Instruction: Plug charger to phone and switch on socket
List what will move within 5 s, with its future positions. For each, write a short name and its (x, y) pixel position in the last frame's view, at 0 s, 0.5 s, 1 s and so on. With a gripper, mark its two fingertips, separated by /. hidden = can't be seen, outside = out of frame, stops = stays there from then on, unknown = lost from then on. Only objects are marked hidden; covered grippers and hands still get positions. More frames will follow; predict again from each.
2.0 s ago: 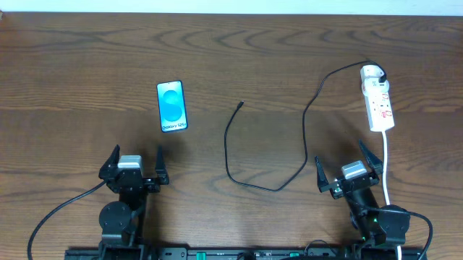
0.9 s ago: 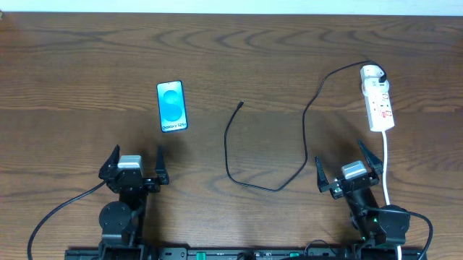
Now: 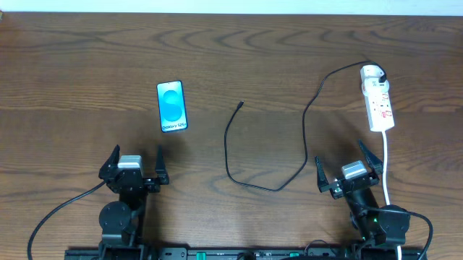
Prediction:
robot's left gripper: (119, 150)/(160, 150) (119, 150)/(160, 150) (119, 150)/(160, 150) (123, 148)/(164, 151) (126, 137)/(167, 142) (138, 107)/(177, 114) (142, 77)/(179, 86) (128, 62)/(165, 70) (129, 50)/(165, 59) (132, 58)/(166, 66) (125, 57)/(160, 64)

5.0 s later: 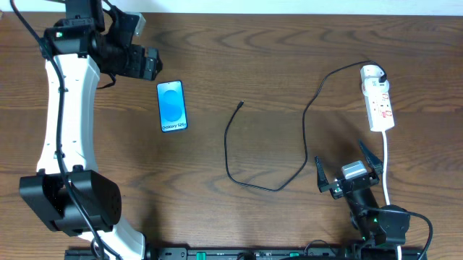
robot's left gripper: (125, 57)/(160, 64) (113, 67)/(149, 68) (128, 82)/(160, 80) (141, 88)/(173, 84) (142, 86)/(172, 80) (141, 90)/(172, 85) (150, 99)/(181, 95) (152, 102)/(182, 98) (154, 105)/(184, 100) (159, 106)/(187, 101) (161, 108)/(186, 104)

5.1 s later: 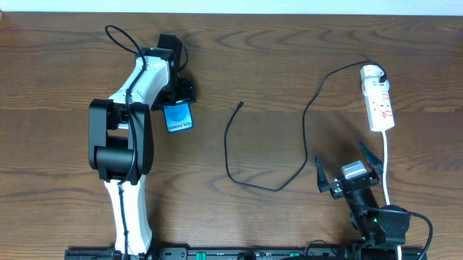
blue-screen smartphone: (176, 106) (176, 105) (176, 103) (185, 104) (200, 103) (213, 101) (223, 98) (230, 96) (234, 93) stops
robot's left gripper: (161, 108)/(186, 104) (162, 110)/(185, 106) (159, 107)/(184, 102) (176, 103)/(198, 96) (192, 107)/(210, 92) (209, 107)/(224, 88) (218, 107)/(230, 84) (227, 105)/(235, 80) (231, 103)/(238, 77) stops

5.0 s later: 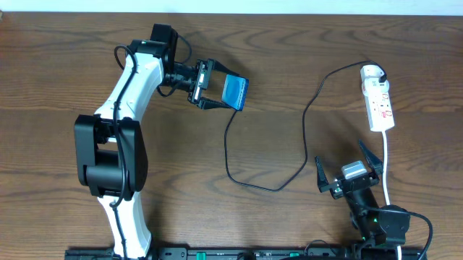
blue-screen smartphone: (234, 92) (234, 92) (234, 92) (234, 92) (230, 91) (208, 97) (185, 104) (184, 103) (192, 94) (197, 92) (204, 94)
robot's left gripper: (231, 103)/(238, 76) (231, 103)/(238, 76) (231, 103)/(238, 76) (231, 103)/(238, 76) (229, 99)/(237, 74) (198, 102)/(213, 84) (172, 105)/(191, 91) (171, 106)/(190, 92) (179, 100)/(192, 80) (188, 100)/(197, 78) (191, 100)/(200, 78)
robot's right gripper: (324, 157)/(365, 141) (324, 157)/(365, 141) (324, 157)/(365, 141) (324, 157)/(365, 141) (324, 157)/(365, 141) (322, 157)/(360, 145) (315, 143)/(347, 132) (292, 107)/(313, 96) (245, 92)/(259, 80) (228, 91)/(246, 85) (231, 89)/(249, 93)

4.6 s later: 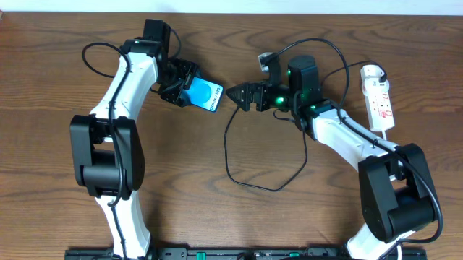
blue-screen smartphone: (198, 92) (205, 94) (212, 96) (218, 97) (220, 96) (224, 95) (233, 83) (243, 69) (245, 57) (238, 57) (235, 57)
robot's left gripper: (189, 100)/(198, 78) (194, 101)/(203, 79) (209, 105)/(219, 83) (214, 106)/(224, 83) (215, 106)/(224, 83) (217, 105)/(226, 83) (224, 100)/(235, 72) (225, 85)/(242, 58) (222, 58)/(235, 37) (225, 53)/(232, 36) (226, 52)/(231, 36)
robot's right gripper: (226, 91)/(245, 87) (230, 86)/(248, 91) (226, 94)/(238, 99) (222, 99)/(230, 102) (224, 99)/(225, 100) (227, 97)/(227, 97) (240, 90)/(240, 90) (253, 70)/(253, 70) (247, 61)/(247, 61) (244, 59)/(244, 59) (235, 58)/(235, 58)

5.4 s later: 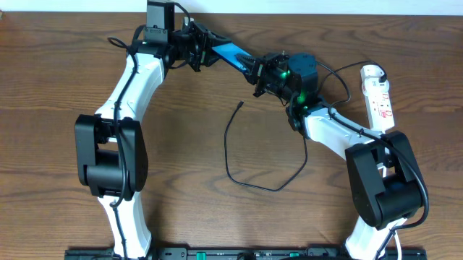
blue-screen smartphone: (234, 58) (233, 55) (232, 53) (211, 58) (198, 64) (201, 58) (205, 52) (207, 46) (207, 43) stops
robot's left gripper: (227, 49)/(230, 40) (228, 46)/(229, 45) (228, 45)/(228, 44) (199, 52)/(199, 51) (190, 56)/(191, 55) (200, 47)/(200, 46) (203, 45)/(204, 44) (204, 35)/(204, 34) stops
robot's right gripper: (236, 56)/(236, 56) (236, 54)/(236, 55) (235, 50)/(232, 66) (245, 62)/(250, 82) (245, 92)/(259, 105) (245, 96)/(260, 109) (241, 99)/(256, 110) (238, 104)/(247, 111) (229, 111)/(235, 117) (230, 114)/(230, 114) (242, 100)/(242, 100)

